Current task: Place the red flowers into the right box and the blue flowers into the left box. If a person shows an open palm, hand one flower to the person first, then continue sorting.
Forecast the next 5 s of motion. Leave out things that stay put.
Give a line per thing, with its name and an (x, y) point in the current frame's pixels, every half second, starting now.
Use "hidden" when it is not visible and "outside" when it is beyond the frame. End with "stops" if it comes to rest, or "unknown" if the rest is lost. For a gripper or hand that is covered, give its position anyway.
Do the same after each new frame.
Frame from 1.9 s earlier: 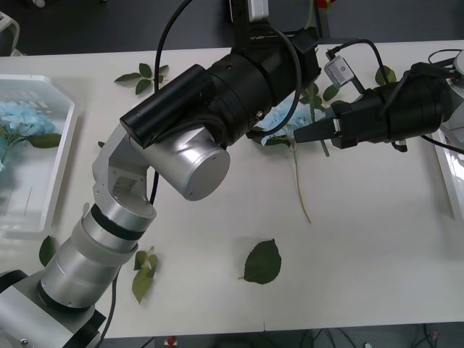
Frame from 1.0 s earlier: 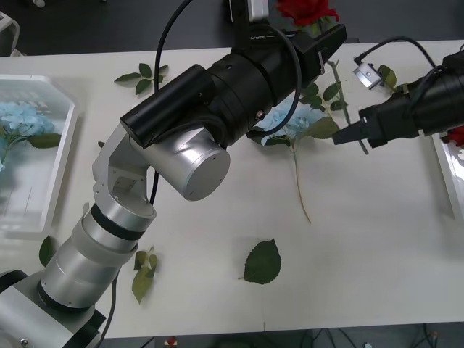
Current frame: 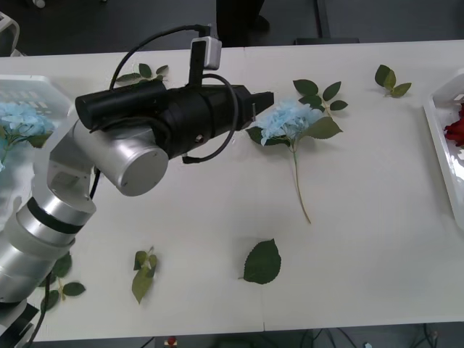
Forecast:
left gripper: (270, 96) (194, 111) (130, 127) (132, 143) (144, 157) (145, 160) stops

